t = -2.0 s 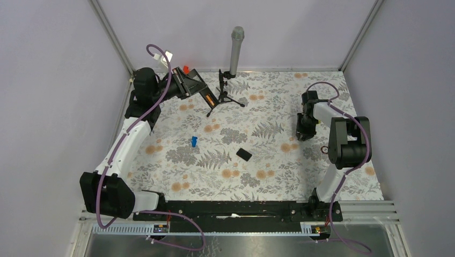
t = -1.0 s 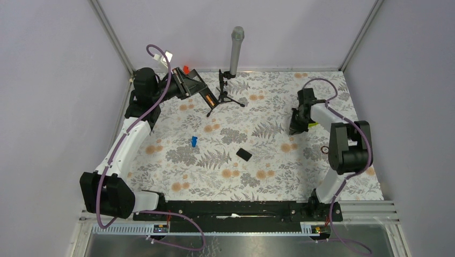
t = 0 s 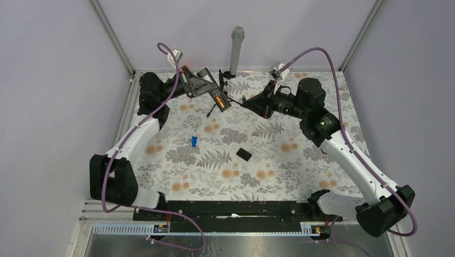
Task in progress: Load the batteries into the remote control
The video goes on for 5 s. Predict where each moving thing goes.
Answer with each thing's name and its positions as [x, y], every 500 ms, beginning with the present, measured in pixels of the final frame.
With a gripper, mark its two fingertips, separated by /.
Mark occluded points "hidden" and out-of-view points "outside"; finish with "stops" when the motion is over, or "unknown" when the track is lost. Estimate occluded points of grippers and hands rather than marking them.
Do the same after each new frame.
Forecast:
black remote control: [214, 89] [223, 103] [226, 115] [227, 118] [227, 118] [227, 118] [225, 111] [219, 95] [216, 88] stops
black and copper battery: [244, 100] [241, 107] [235, 123] [233, 128] [233, 128] [233, 128] [232, 121] [226, 102] [223, 94] stops
robot's left gripper: [217, 85]/[217, 84] [226, 98]/[226, 97] [229, 115]/[230, 113] [230, 116]/[230, 115] [230, 116]/[231, 115] [230, 115]/[231, 114] [230, 110]/[231, 109] [221, 88]/[221, 86] [218, 83]/[216, 81] stops
robot's right gripper: [243, 103]/[244, 103] [240, 109]/[241, 108] [235, 127]/[236, 127] [235, 132]/[236, 131] [235, 131]/[237, 130] [234, 130]/[238, 128] [226, 114]/[238, 112] [227, 93]/[242, 95] [224, 85]/[236, 88] [222, 88]/[229, 90] [223, 88]/[226, 90]

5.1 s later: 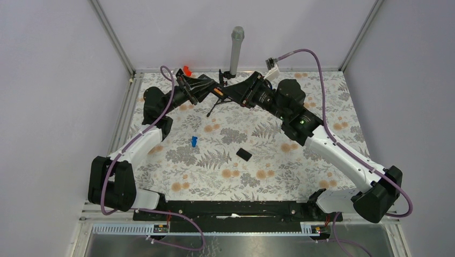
black remote control: [214, 87] [212, 86] [211, 84] [213, 86] [213, 87] [211, 87] [194, 93] [178, 99] [175, 98] [173, 97] [178, 98]
black and copper battery: [220, 92] [220, 91] [220, 92] [221, 95] [220, 97] [218, 98] [202, 103] [186, 108] [183, 107] [181, 107] [185, 107]
robot's left gripper: [216, 83]/[215, 80] [215, 82]/[214, 80] [214, 79]/[214, 77] [215, 80]/[215, 79] [216, 82]/[216, 80] [214, 82]/[214, 81] [194, 92]/[196, 91] [178, 96]/[180, 94] stops
robot's right gripper: [222, 89]/[225, 90] [222, 90]/[224, 91] [221, 90]/[226, 93] [223, 87]/[232, 93] [219, 94]/[226, 95] [217, 94]/[225, 94] [232, 120]/[246, 114] [246, 159]/[257, 147] [245, 162]/[252, 151] [246, 162]/[252, 153] [247, 157]/[251, 151]

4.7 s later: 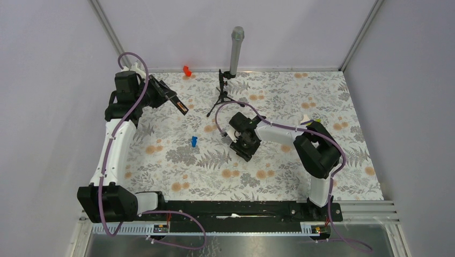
black remote control: [173, 97] [181, 98] [208, 102] [218, 103] [221, 105] stops
black and copper battery: [181, 107] [189, 107] [213, 111] hidden hidden hidden hidden hidden hidden hidden hidden
black battery cover: [244, 154] [240, 140] [234, 117] [229, 116] stops
robot's left gripper: [173, 94]/[175, 93] [182, 95]/[183, 94] [213, 99]/[214, 99] [223, 98]/[224, 98] [223, 100]/[225, 100] stops
robot's right gripper: [247, 160]/[251, 154] [245, 147]/[250, 140] [235, 126]/[241, 119] [231, 126]/[237, 120] [231, 125]/[238, 120] [230, 126]/[237, 120] stops

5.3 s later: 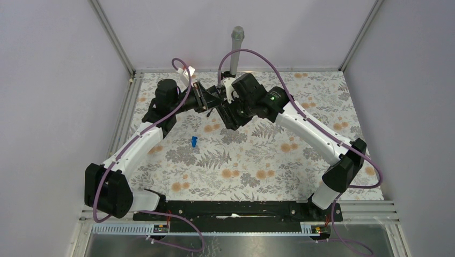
black remote control: [221, 106] [221, 107] [221, 107] [221, 107] [221, 106] [222, 106] [222, 108] [222, 106] [221, 104] [220, 99] [218, 95]
black battery cover: [227, 117] [227, 119] [227, 118] [227, 118] [227, 117] [228, 117] [230, 119] [229, 117] [228, 114] [227, 109] [226, 105]
robot's left gripper: [224, 102]/[225, 102] [224, 104]/[225, 103] [223, 104]/[225, 103] [224, 103]/[225, 102] [223, 102]/[224, 101] [226, 104]/[226, 103] [225, 105]/[226, 103] [224, 104]/[224, 102] [223, 101]/[223, 100] [222, 97]/[222, 95] [219, 90]/[219, 88]
robot's right gripper: [227, 127]/[234, 121] [227, 128]/[234, 122] [226, 127]/[233, 122] [226, 126]/[234, 121] [225, 124]/[233, 119] [219, 121]/[228, 116] [216, 122]/[228, 113] [210, 123]/[225, 113] [217, 113]/[233, 109] [221, 105]/[232, 109] [224, 96]/[230, 103]

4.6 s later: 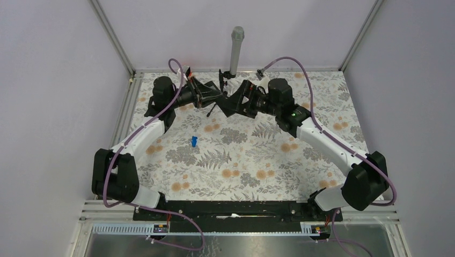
black remote control: [220, 99] [218, 95] [217, 93] [216, 92] [214, 88] [212, 83] [217, 88] [221, 96] [222, 100] [224, 98] [259, 123]
black battery cover: [227, 109] [226, 104] [225, 103] [225, 102] [223, 97] [221, 89] [226, 98] [227, 108] [226, 114] [227, 112] hidden
robot's left gripper: [222, 95]/[222, 93] [219, 89]/[219, 87] [219, 88]/[219, 86] [219, 88]/[218, 87] [217, 85]/[217, 83] [215, 79]/[214, 77] [215, 79]/[214, 77] [224, 93]/[224, 92] [226, 95]/[226, 95] [226, 97]/[227, 96] [189, 99]/[204, 94]
robot's right gripper: [221, 104]/[233, 109] [224, 96]/[230, 103] [224, 99]/[228, 104] [222, 98]/[225, 101] [219, 93]/[220, 94] [216, 85]/[217, 87] [215, 84]/[217, 86] [228, 96]/[234, 96] [225, 110]/[226, 108] [222, 106]/[222, 105] [258, 124]/[259, 124]

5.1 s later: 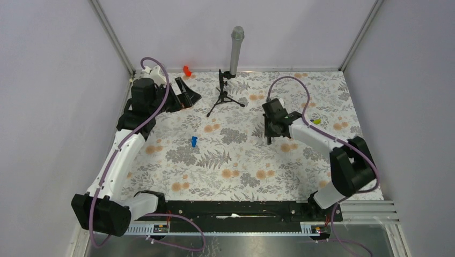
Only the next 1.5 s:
black remote control: [268, 130] [274, 137] stops
robot's left gripper: [184, 100]/[200, 95] [176, 109]/[194, 103] [163, 99]/[184, 95] [133, 96]/[158, 91]
robot's right gripper: [268, 133]/[270, 133] [275, 143]/[282, 141] [276, 116]/[297, 118] [353, 102]/[378, 118]

